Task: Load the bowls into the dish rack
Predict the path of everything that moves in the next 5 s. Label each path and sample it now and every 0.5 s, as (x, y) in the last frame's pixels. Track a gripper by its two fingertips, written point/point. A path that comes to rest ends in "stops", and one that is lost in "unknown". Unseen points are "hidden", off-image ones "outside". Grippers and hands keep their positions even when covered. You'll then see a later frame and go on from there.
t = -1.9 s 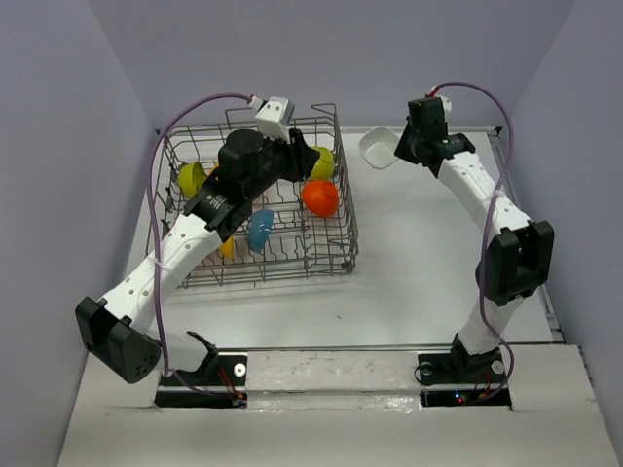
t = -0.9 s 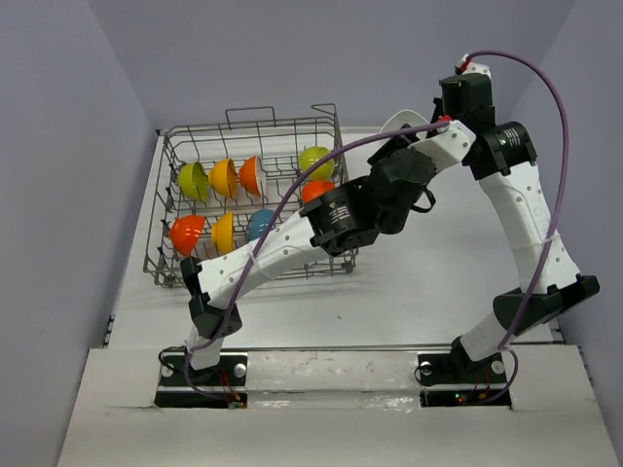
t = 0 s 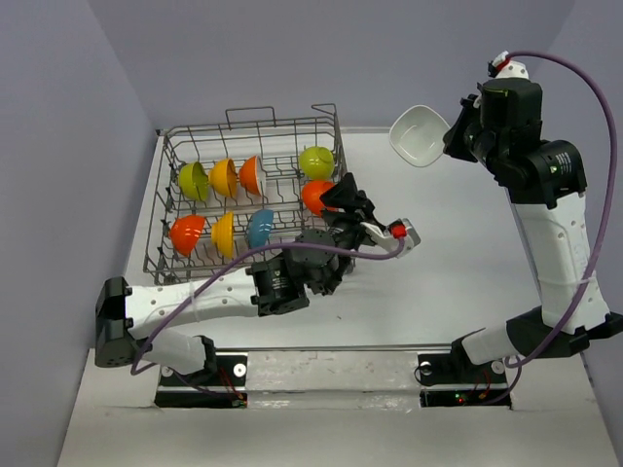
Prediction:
green square bowl with white inside: (421, 136) (422, 138) (425, 142) (428, 150) (430, 159) (432, 161) (433, 160) (430, 162) (432, 160) stops
robot's left gripper: (352, 173)/(362, 189) (375, 183)/(373, 192) (395, 185)/(392, 192) (401, 176)/(399, 183) (407, 182)/(404, 189) (419, 178)/(417, 185) (434, 180)/(432, 188) (443, 175)/(442, 183) (439, 169)/(439, 175) stops
robot's right gripper: (448, 136)/(448, 136) (449, 137)/(449, 137) (453, 142)/(453, 142) (464, 152)/(464, 152) (462, 154)/(462, 154) (464, 157)/(464, 157) (466, 156)/(466, 156) (463, 158)/(463, 158) (466, 153)/(466, 153) (465, 152)/(465, 152) (461, 151)/(462, 151)

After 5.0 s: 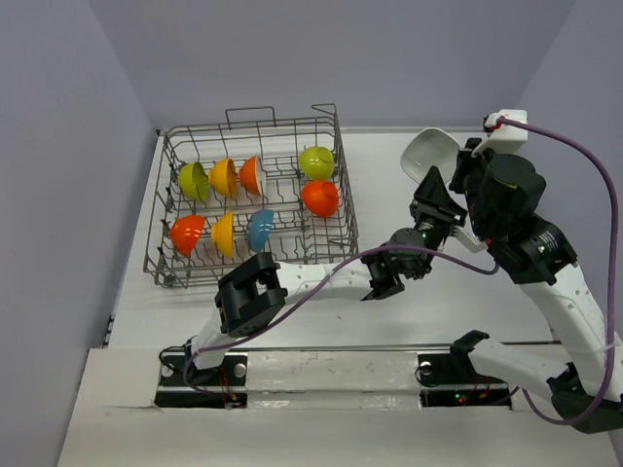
green square bowl with white inside: (430, 157) (424, 161) (420, 157) (410, 152) (386, 143) (352, 133) (269, 124) (297, 178) (302, 195) (306, 204) (309, 206)
robot's left gripper: (436, 169)/(436, 174) (433, 170)/(433, 172) (429, 167)/(429, 169) (426, 162)/(426, 164) (409, 153)/(410, 155) (374, 141)/(376, 144) (299, 134)/(302, 136) (308, 177)/(309, 178) (310, 198)/(311, 198) stops
robot's right gripper: (461, 151)/(462, 151) (451, 149)/(461, 149) (446, 146)/(466, 146) (446, 145)/(470, 146) (476, 128)/(504, 132) (457, 113)/(484, 120) (386, 131)/(411, 134) (359, 150)/(383, 151) (346, 166)/(368, 165) (337, 174)/(357, 173) (334, 177)/(354, 176)

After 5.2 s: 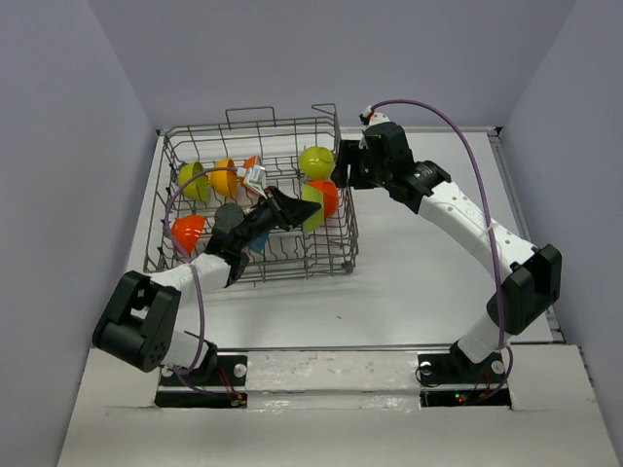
green square bowl with white inside: (311, 207) (319, 209) (326, 212) (327, 213) (327, 216) (328, 218) (327, 220) stops
robot's left gripper: (318, 203)/(319, 203) (327, 205)/(328, 205) (334, 208)/(335, 208) (336, 209)/(337, 210) (336, 212)/(337, 212) (337, 213)/(338, 213) (336, 215)/(337, 215) (335, 217)/(336, 217) stops

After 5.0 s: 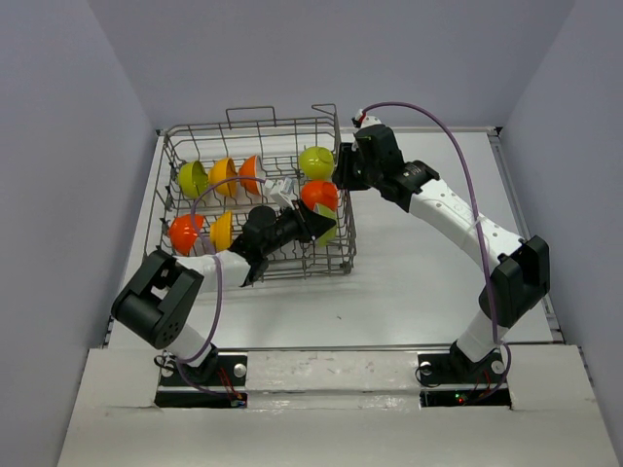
green square bowl with white inside: (324, 224) (323, 225) (322, 225) (321, 225) (321, 224) (323, 222) (321, 221) (318, 220) (315, 220) stops
robot's left gripper: (332, 220)/(333, 220) (330, 221)/(332, 221) (329, 221)/(331, 221) (328, 221)/(330, 221) (323, 222)/(327, 222) (318, 221)/(325, 221) (315, 221)/(322, 221) (312, 220)/(318, 220) (310, 222)/(316, 222) (308, 225)/(314, 225) (304, 233)/(310, 233)

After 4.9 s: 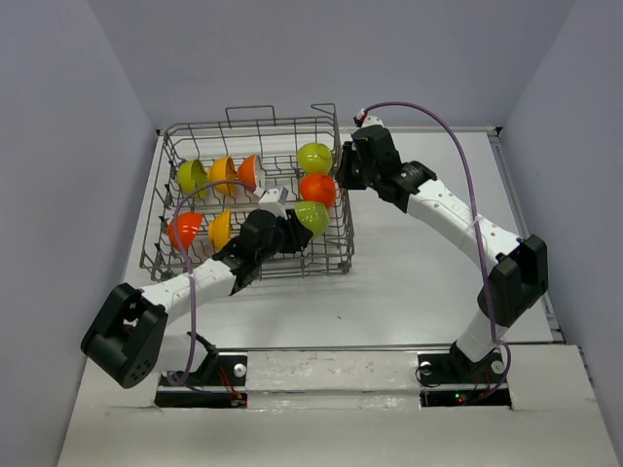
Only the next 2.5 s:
green square bowl with white inside: (311, 220) (316, 223) (321, 228) stops
robot's left gripper: (304, 232)/(311, 232) (306, 235)/(313, 236) (306, 232)/(313, 233) (297, 214)/(307, 215) (277, 196)/(293, 195) (241, 114)/(280, 107)
robot's right gripper: (337, 177)/(339, 177) (337, 177)/(339, 177) (337, 177)/(339, 177) (335, 177)/(345, 177) (327, 177)/(358, 176) (363, 125)/(400, 128)

